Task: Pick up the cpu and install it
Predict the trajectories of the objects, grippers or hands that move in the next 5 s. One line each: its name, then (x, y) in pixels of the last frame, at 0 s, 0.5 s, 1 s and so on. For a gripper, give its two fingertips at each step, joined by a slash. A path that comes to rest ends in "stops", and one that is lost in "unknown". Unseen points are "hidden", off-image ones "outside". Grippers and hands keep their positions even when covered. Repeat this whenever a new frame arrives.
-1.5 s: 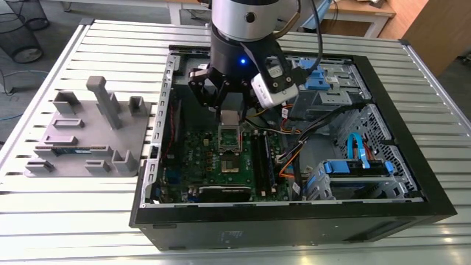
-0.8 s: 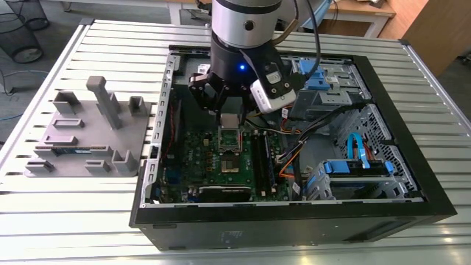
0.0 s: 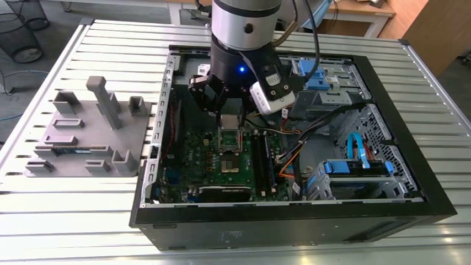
square silver CPU: (230, 122) (229, 123) (229, 124) (229, 125) (229, 126) (229, 127) (229, 128) (228, 130) (228, 133) (228, 136) (228, 139)
gripper: (242, 124)/(221, 124) (242, 124)/(221, 124) (242, 125)/(221, 126) (241, 127)/(221, 127) (241, 128)/(221, 128) (241, 129)/(221, 129) (241, 130)/(221, 130) (241, 132)/(221, 132) (240, 135)/(221, 135) (240, 138)/(221, 138) (240, 141)/(221, 141)

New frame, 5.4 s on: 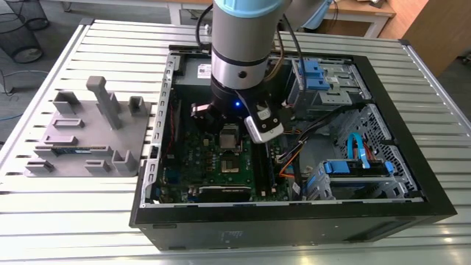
square silver CPU: (227, 141) (227, 145) (228, 149) (228, 153) (228, 156) (229, 158) (229, 161) stops
gripper: (240, 143)/(221, 144) (239, 147)/(221, 147) (239, 151)/(221, 152) (239, 155)/(221, 155) (242, 161)/(224, 161) (242, 161)/(224, 162) (242, 163)/(224, 163) stops

